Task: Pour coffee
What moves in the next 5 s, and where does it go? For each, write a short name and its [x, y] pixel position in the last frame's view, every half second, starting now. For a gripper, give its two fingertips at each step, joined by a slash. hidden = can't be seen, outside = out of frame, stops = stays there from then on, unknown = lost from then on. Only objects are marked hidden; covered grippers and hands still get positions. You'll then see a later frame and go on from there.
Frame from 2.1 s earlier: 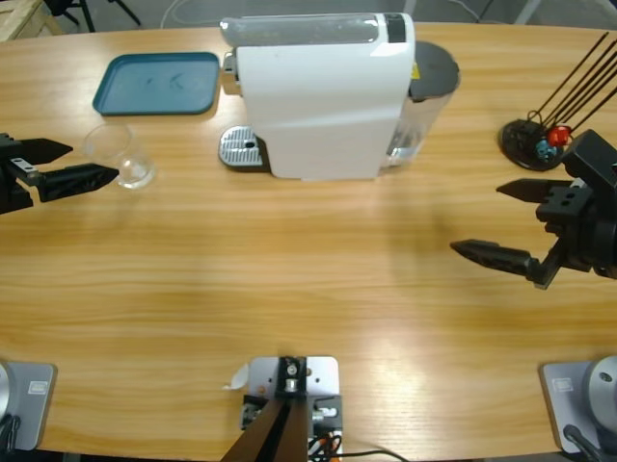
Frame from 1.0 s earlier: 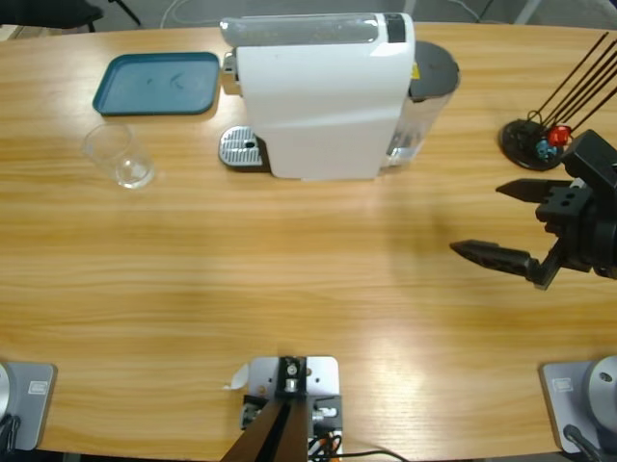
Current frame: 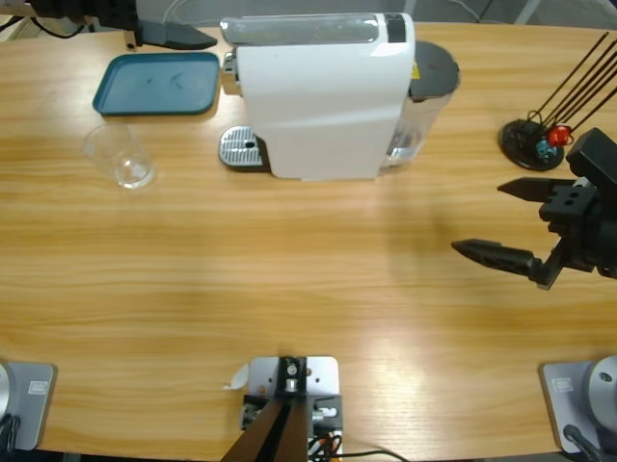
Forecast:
silver coffee machine lid: [300, 30] [300, 29] [318, 24] [363, 10] [372, 8] stops
robot's left gripper: [191, 30]/outside [197, 21]/outside outside outside outside outside/[5, 139] outside/[13, 139] stops
robot's right gripper: [479, 246]/[521, 192] [479, 246]/[521, 192] [479, 246]/[521, 192] [479, 246]/[521, 192] [505, 222]/[539, 187] [602, 106]/[602, 106] [606, 126]/[606, 126] [580, 133]/[580, 133] [564, 141]/[564, 141] [558, 144]/[558, 144] [559, 149]/[559, 149]

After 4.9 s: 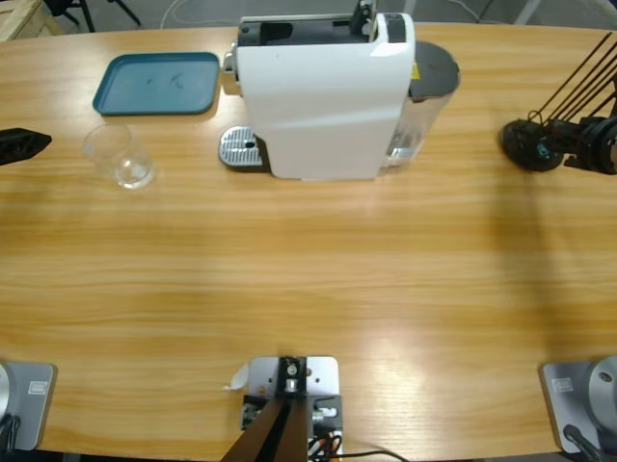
robot's right gripper: [560, 148]/[560, 148] [562, 146]/[562, 146] [570, 118]/outside [556, 151]/[610, 158] [556, 139]/[604, 145] [554, 142]/[595, 149] [571, 144]/[571, 144] [571, 146]/[571, 146] outside [607, 126]/outside [555, 137]/[598, 144]

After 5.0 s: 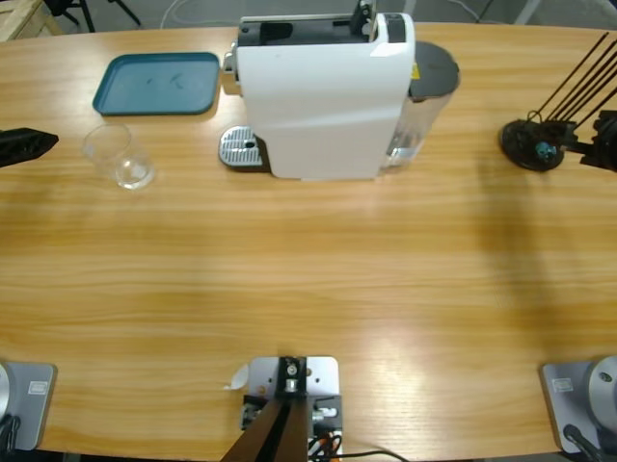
red coffee capsule: hidden [559, 135] [559, 132] [559, 130] [559, 128] [577, 104] [592, 88] hidden hidden [493, 6] [332, 14]
robot's right gripper: [555, 137]/[598, 144] [553, 143]/[590, 149] [559, 142]/[586, 147] [569, 142]/[569, 142] [569, 142]/[569, 142] [594, 114]/[594, 114] outside outside outside outside [301, 18]/[301, 18]

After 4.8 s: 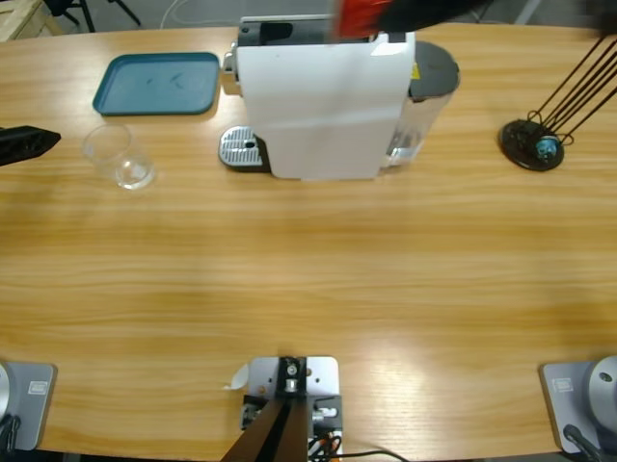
red coffee capsule: [362, 14] [289, 13] [266, 12] [268, 20] [274, 21] [284, 16] [283, 20] [279, 23] hidden hidden hidden
robot's right gripper: outside [291, 4]/[291, 4] outside [295, 13]/[295, 13] outside [314, 1]/[314, 1] [310, 0]/[310, 0] [303, 8]/[303, 8] [306, 47]/outside outside outside

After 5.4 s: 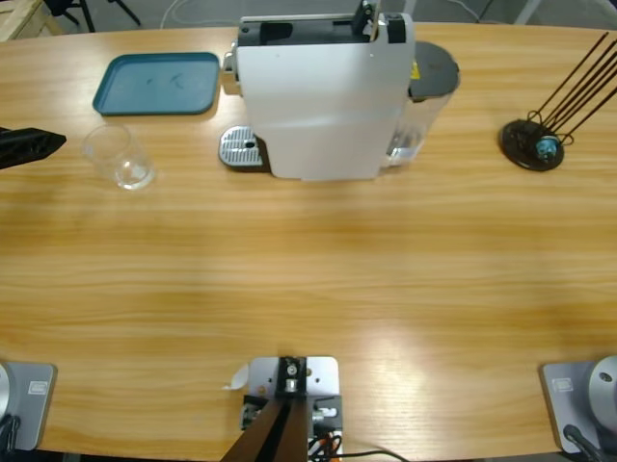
silver coffee machine lid: [376, 8] [373, 8] [360, 8] [343, 7] [316, 13] [305, 20] hidden hidden [300, 30] stops
robot's left gripper: outside/[31, 138] outside/[31, 138] outside/[31, 138] outside/[31, 138] outside/[31, 138] outside/[31, 138] outside/[31, 138] outside/[32, 139] outside/[45, 134] [8, 130]/[68, 140] [43, 137]/[98, 142]
robot's right gripper: outside outside outside outside outside [255, 4]/[255, 4] [260, 30]/[260, 30] [236, 48]/outside [413, 89]/outside [528, 187]/[584, 96] [518, 204]/[570, 114]

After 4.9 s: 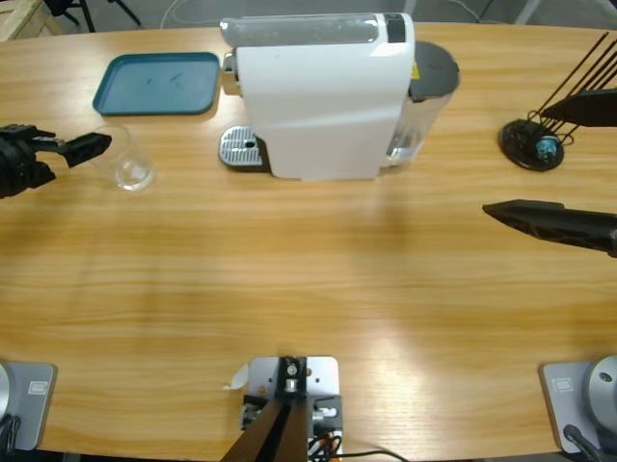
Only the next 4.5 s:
clear drinking glass: [120, 156] [120, 156] [119, 156] [146, 141] [197, 121] [222, 126] [228, 129] stops
robot's left gripper: [38, 136]/[94, 141] [71, 146]/[123, 152] [118, 158]/[118, 158] [144, 142]/[144, 142] [208, 128]/[208, 128] [215, 119]/[240, 134] [212, 119]/[245, 142] [191, 119]/[225, 147] [48, 120]/[94, 147] outside/[45, 157]
robot's right gripper: [520, 203]/[573, 113] [508, 212]/[558, 122] [505, 218]/[554, 130] [503, 221]/[551, 134] [525, 240]/[571, 152] [531, 238]/[577, 156] [538, 238]/[584, 155] [537, 239]/[584, 154] [576, 127]/[576, 127] outside

